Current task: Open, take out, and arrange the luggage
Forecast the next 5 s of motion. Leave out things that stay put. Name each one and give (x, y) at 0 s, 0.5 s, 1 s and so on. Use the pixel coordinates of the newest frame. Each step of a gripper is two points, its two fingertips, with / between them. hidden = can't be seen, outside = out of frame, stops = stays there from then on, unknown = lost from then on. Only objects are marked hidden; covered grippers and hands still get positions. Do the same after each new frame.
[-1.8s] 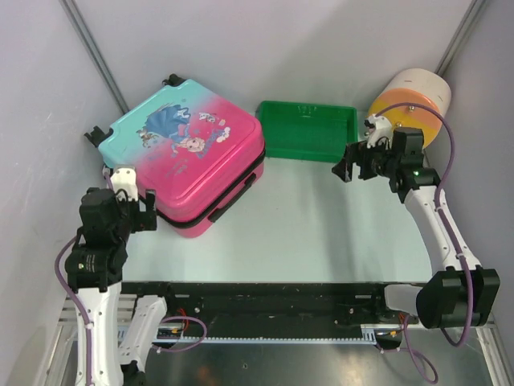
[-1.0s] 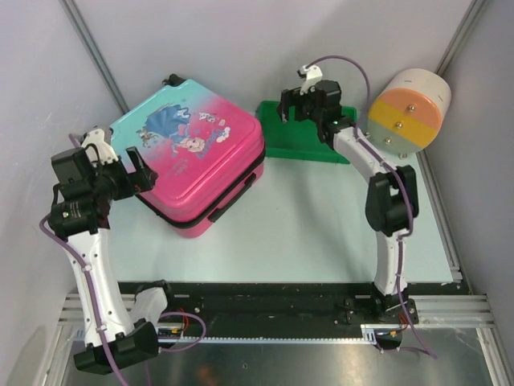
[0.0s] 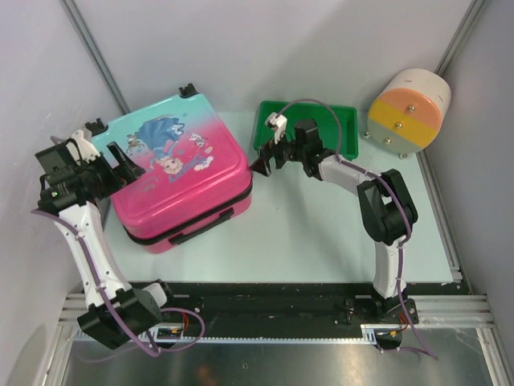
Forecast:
pink and teal suitcase: (174, 170) (169, 174) (169, 174) (169, 174) (169, 174) (169, 174) (169, 174) (175, 163) (179, 157) stops
robot's left gripper: (118, 185)/(141, 170) (91, 181)/(115, 168) (98, 180)/(122, 169) (98, 179)/(122, 170) (96, 177)/(122, 170) (149, 165)/(175, 182) (182, 179)/(199, 203) (201, 171)/(210, 183) (199, 149)/(219, 162) (129, 196)/(158, 208) (131, 211)/(157, 222)
robot's right gripper: (249, 168)/(262, 154) (254, 181)/(261, 163) (258, 192)/(257, 172) (250, 194)/(249, 184) (245, 191)/(245, 189) (247, 195)/(247, 195) (246, 204)/(246, 204) (253, 185)/(253, 185) (256, 174)/(256, 174) (253, 177)/(253, 177) (253, 178)/(253, 178)

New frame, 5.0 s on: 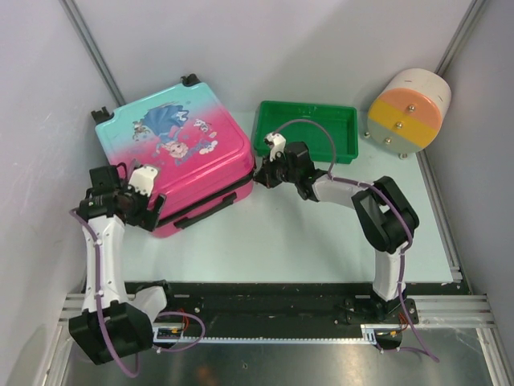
pink and teal suitcase: (177, 157) (180, 155) (185, 154) (190, 153) (194, 153) (196, 154) stops
robot's left gripper: (132, 211)/(158, 222) (136, 210)/(163, 216) (138, 209)/(165, 215) (154, 210)/(180, 215) (165, 211)/(191, 217) (167, 210)/(192, 222) (165, 206)/(189, 220) (167, 207)/(191, 216) (170, 207)/(192, 209) (172, 209)/(193, 209) (159, 193)/(181, 192)
robot's right gripper: (253, 179)/(253, 179) (253, 181)/(253, 181) (253, 181)/(253, 181) (249, 193)/(249, 193) (244, 193)/(244, 193) (236, 201)/(236, 201) (235, 201)/(235, 201) (220, 215)/(220, 215) (210, 227)/(210, 227) (193, 233)/(196, 232) (193, 236)/(205, 223)

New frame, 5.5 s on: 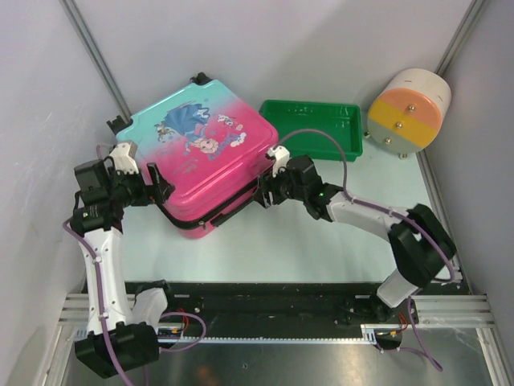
pink and teal suitcase: (198, 154) (182, 154) (177, 151) (174, 148) (170, 144) (171, 140) (171, 139) (171, 139) (171, 139) (171, 139) (184, 143)
robot's left gripper: (147, 188)/(172, 186) (141, 191)/(166, 186) (138, 193)/(164, 196) (143, 198)/(168, 206) (174, 204)/(191, 216) (195, 189)/(209, 202) (184, 185)/(203, 202) (187, 188)/(205, 204) (183, 188)/(202, 200) (173, 184)/(194, 193) (161, 183)/(183, 188)
robot's right gripper: (252, 197)/(265, 188) (230, 204)/(241, 194) (230, 199)/(242, 190) (236, 187)/(247, 179) (238, 154)/(248, 146) (240, 180)/(245, 166) (237, 197)/(239, 180) (224, 198)/(225, 185) (222, 190)/(222, 190) (234, 184)/(234, 184) (254, 172)/(254, 172)

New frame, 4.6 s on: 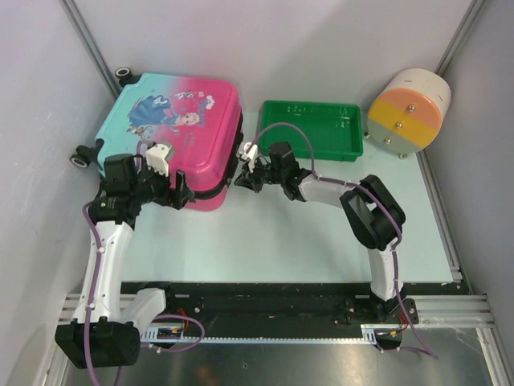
pink and teal suitcase: (171, 139) (189, 144) (194, 144) (193, 144) (192, 145) (189, 148) stops
robot's left gripper: (171, 184)/(192, 192) (160, 182)/(182, 187) (135, 181)/(161, 189) (146, 205)/(168, 213) (159, 207)/(178, 214) (118, 165)/(146, 170) (94, 159)/(120, 158) (115, 164)/(138, 165) (119, 170)/(140, 174) (102, 188)/(125, 204) (95, 175)/(115, 196)
robot's right gripper: (238, 181)/(238, 181) (267, 164)/(267, 164) (272, 166)/(272, 166) (268, 179)/(268, 179) (246, 196)/(246, 196) (240, 198)/(240, 198) stops

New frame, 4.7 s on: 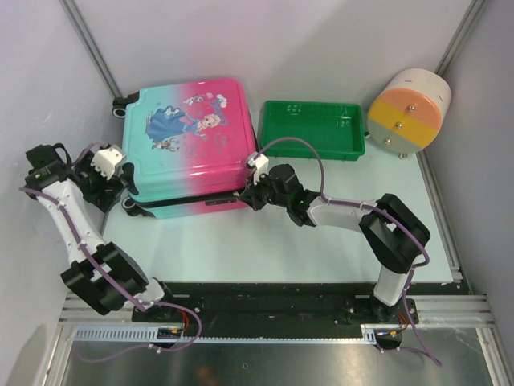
robot's left gripper: (96, 180)/(118, 199) (102, 176)/(117, 197) (113, 187)/(121, 201) (143, 208)/(153, 218) (162, 215)/(173, 223) (177, 213)/(188, 221) (154, 186)/(179, 201) (98, 156)/(126, 164) (85, 156)/(110, 167) (96, 166)/(109, 173) (116, 195)/(131, 195)
robot's right gripper: (240, 195)/(240, 195) (240, 196)/(240, 196) (241, 190)/(241, 190) (246, 163)/(246, 163) (228, 193)/(228, 193) (213, 213)/(213, 213) (220, 207)/(220, 207) (220, 207)/(220, 207) (221, 207)/(221, 207) (222, 205)/(222, 205) (244, 176)/(244, 176)

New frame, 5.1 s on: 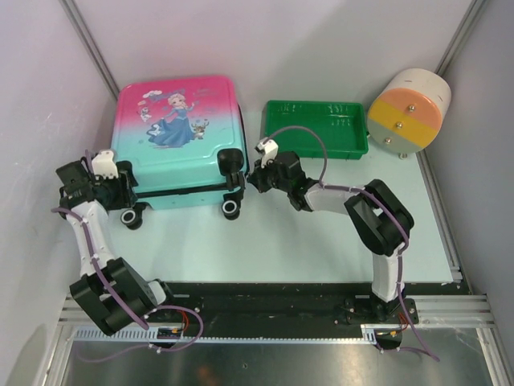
pink and teal suitcase: (178, 144) (182, 146) (182, 147) (181, 146) (188, 147) (191, 147) (193, 149) (194, 150) (194, 150) (194, 150) (197, 155)
robot's left gripper: (122, 199)/(136, 198) (129, 200)/(142, 197) (127, 200)/(140, 196) (129, 199)/(142, 195) (141, 203)/(153, 198) (156, 210)/(167, 204) (146, 198)/(169, 192) (119, 156)/(146, 153) (117, 100)/(141, 92) (117, 96)/(141, 87) (110, 83)/(136, 85)
robot's right gripper: (248, 178)/(248, 178) (247, 190)/(247, 190) (233, 197)/(233, 197) (222, 196)/(222, 196) (196, 202)/(196, 202) (177, 210)/(177, 210) (191, 216)/(191, 216) (204, 228)/(213, 211) (251, 218)/(264, 207) (264, 212)/(278, 202) (266, 211)/(281, 202)

